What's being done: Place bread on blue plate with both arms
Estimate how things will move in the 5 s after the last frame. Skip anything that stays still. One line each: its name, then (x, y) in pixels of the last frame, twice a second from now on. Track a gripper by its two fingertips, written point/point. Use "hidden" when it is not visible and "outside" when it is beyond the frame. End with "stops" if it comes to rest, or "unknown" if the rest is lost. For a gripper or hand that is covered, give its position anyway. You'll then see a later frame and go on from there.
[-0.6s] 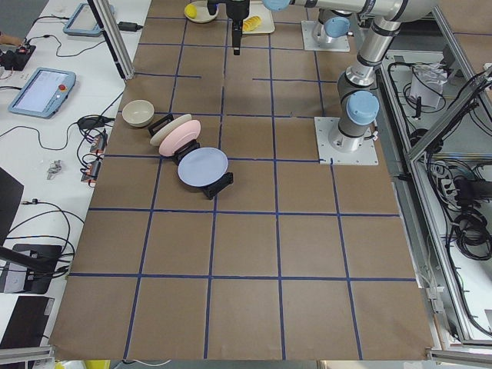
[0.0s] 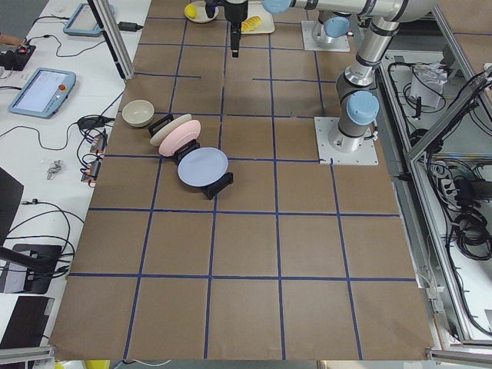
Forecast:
blue plate: (203, 167) (203, 167) (203, 167) (203, 167) (203, 167) (203, 167) (203, 167) (203, 165) (204, 163) (207, 152) (217, 123)
left gripper: (235, 57)/(235, 52) (221, 105)/(222, 100) (206, 152)/(209, 148) (199, 176)/(203, 171) (195, 188)/(200, 182) (194, 191)/(199, 185) (194, 189)/(198, 185) (196, 187)/(199, 183) (197, 185)/(200, 181) (201, 174)/(204, 170) (211, 142)/(213, 139)
right gripper: outside outside (249, 14)/(248, 8) (249, 19)/(247, 13) (248, 26)/(246, 20) (247, 25)/(245, 19) (245, 20)/(244, 15) outside outside outside outside

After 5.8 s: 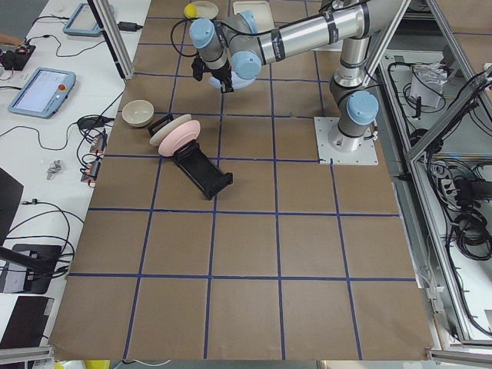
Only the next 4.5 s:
yellow bread: hidden hidden hidden (245, 14) (234, 39) (225, 59) (220, 69) (218, 72) stops
left gripper: (227, 91)/(228, 88) (226, 90)/(226, 87) (224, 88)/(225, 85) (224, 87)/(224, 84) (223, 87)/(223, 83) (224, 83)/(224, 77) (228, 69)/(228, 64) (230, 63)/(230, 57) stops
right gripper: outside outside outside (240, 17)/(239, 12) (229, 42)/(228, 38) (220, 62)/(219, 57) (216, 70)/(214, 65) (211, 60)/(210, 55) (207, 38)/(206, 32) (204, 22)/(203, 17)

